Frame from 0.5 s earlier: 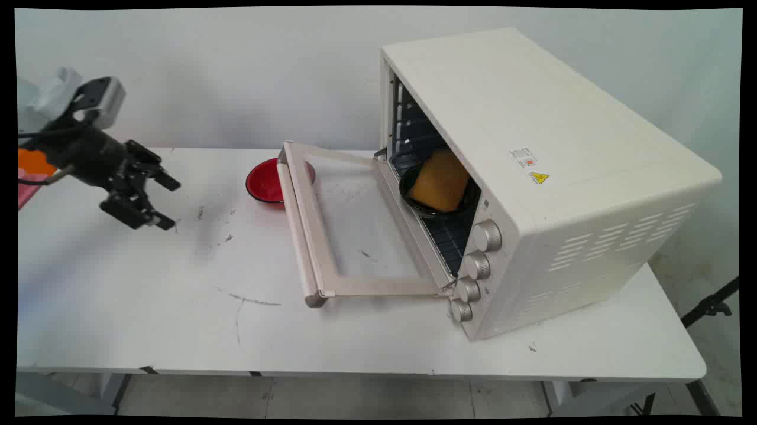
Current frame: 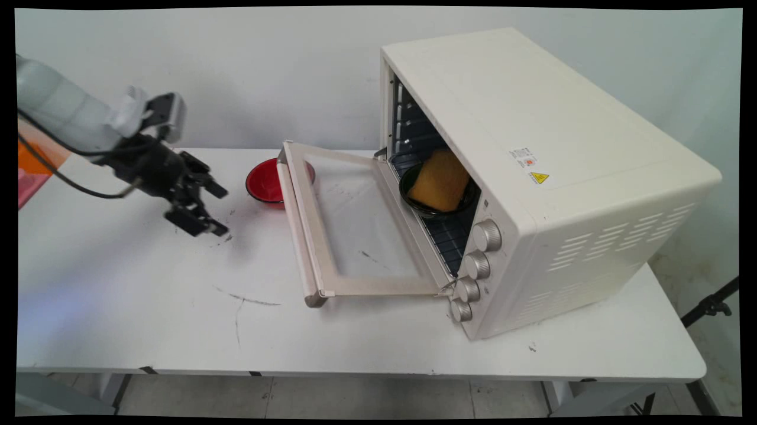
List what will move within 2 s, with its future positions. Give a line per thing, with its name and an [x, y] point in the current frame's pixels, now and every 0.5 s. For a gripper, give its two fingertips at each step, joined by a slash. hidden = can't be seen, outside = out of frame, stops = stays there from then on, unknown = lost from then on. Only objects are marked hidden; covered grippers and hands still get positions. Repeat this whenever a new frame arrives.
black robot gripper: [225, 194]/[227, 233] [266, 213]/[269, 235] [289, 223]/[289, 234] [300, 220]/[299, 227] [310, 211]/[309, 217]

